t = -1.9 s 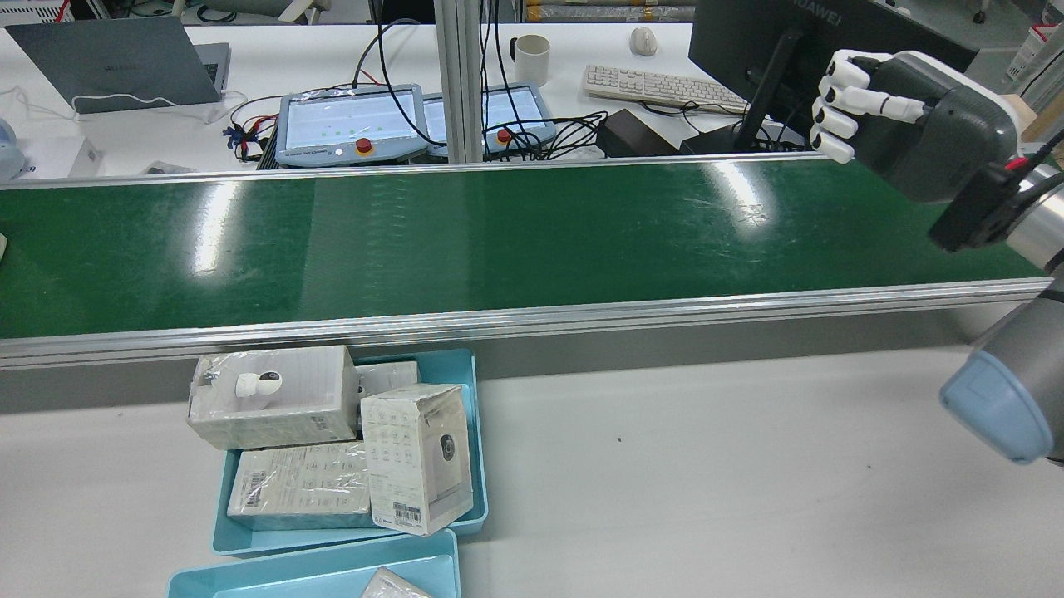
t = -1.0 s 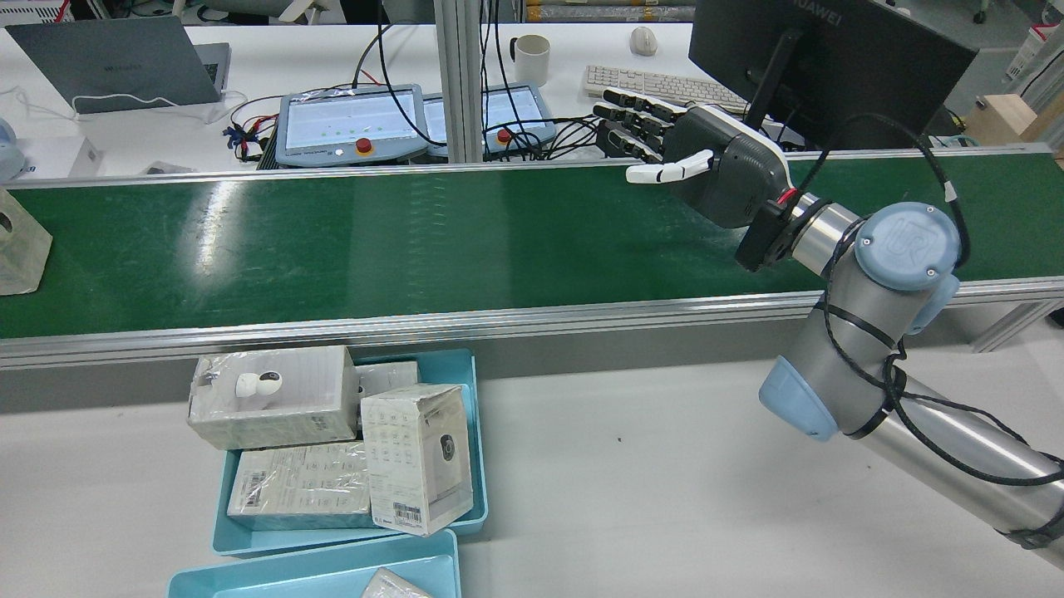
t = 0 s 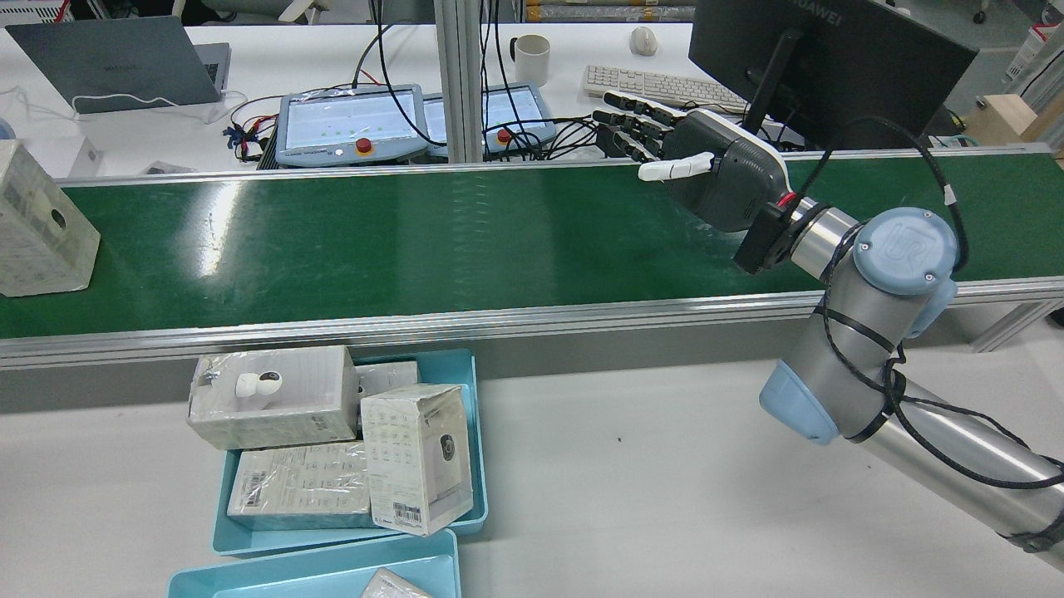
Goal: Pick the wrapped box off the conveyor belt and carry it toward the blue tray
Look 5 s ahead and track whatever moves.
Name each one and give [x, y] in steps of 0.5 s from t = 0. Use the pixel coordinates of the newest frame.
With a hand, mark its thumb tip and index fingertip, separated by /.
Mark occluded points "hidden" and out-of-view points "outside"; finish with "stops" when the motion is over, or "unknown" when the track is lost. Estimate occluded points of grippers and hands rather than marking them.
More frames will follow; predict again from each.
plastic-wrapped white box: [27, 221] [45, 218] [65, 216] [88, 215] [111, 214] [138, 213] [165, 212] [192, 210] [219, 208] [247, 208] [275, 207]
five-fingered robot hand: [640, 171]/[605, 96] [660, 174]/[624, 100] [675, 173]/[638, 98] [677, 171]/[638, 97] [678, 170]/[638, 96] [674, 171]/[635, 98] [663, 161]/[627, 90] [650, 155]/[618, 86] [641, 153]/[610, 85] [663, 156]/[631, 87] [692, 160]/[657, 90]

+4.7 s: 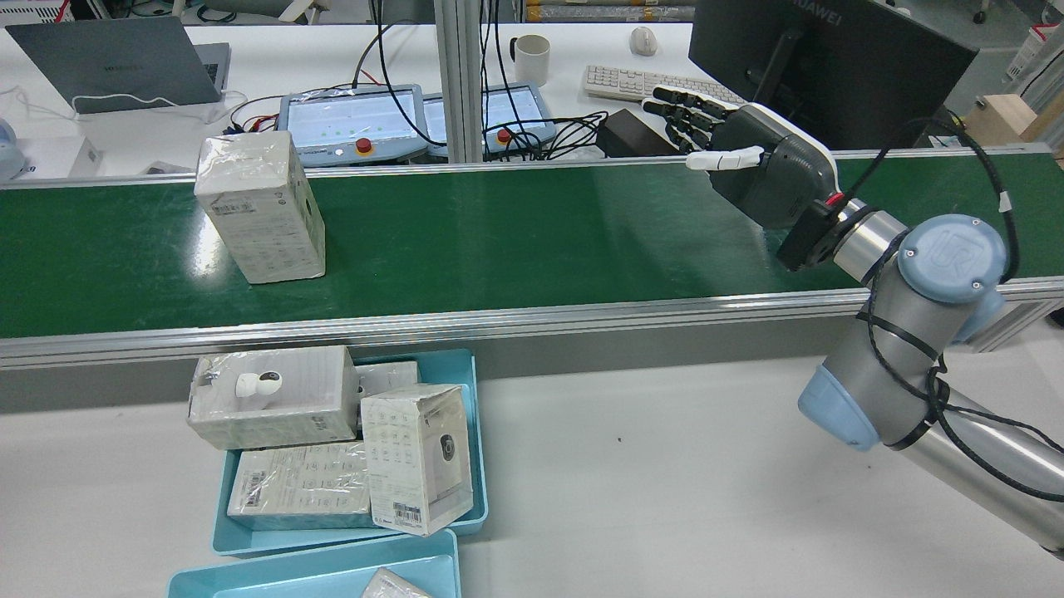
plastic-wrapped white box: [261, 208] [288, 207] [315, 205] [341, 204] [367, 203] [389, 202] [414, 201] [443, 199] [460, 199] [487, 198] [513, 196]
five-fingered robot hand: [687, 161]/[653, 91] [696, 159]/[661, 89] [703, 158]/[665, 87] [705, 157]/[666, 86] [708, 156]/[667, 85] [712, 154]/[668, 87] [714, 153]/[670, 89] [711, 153]/[669, 89] [703, 158]/[665, 94] [680, 175]/[646, 104] [657, 191]/[628, 114]

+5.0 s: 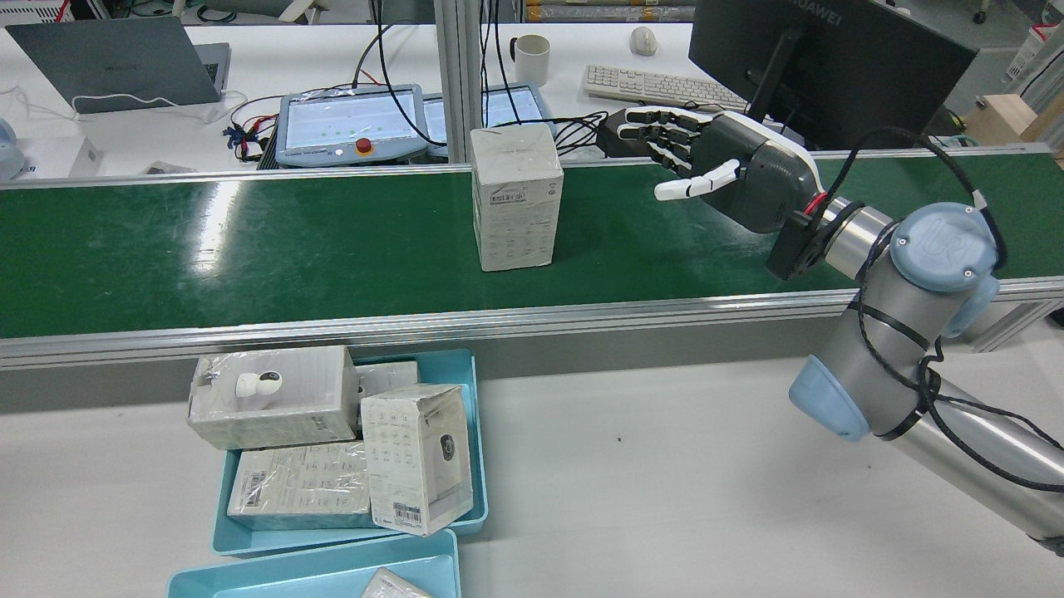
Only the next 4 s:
plastic-wrapped white box: [515, 196] [537, 195] [559, 195] [567, 195] [567, 196] [496, 267] [394, 395] [344, 473] [344, 473]
five-fingered robot hand: [655, 193]/[627, 115] [630, 199]/[607, 123] [606, 205]/[587, 131] [587, 211]/[574, 134] [571, 215]/[563, 133] [496, 270]/[483, 187] [387, 394]/[372, 297] [329, 492]/[316, 378] [325, 512]/[301, 363]

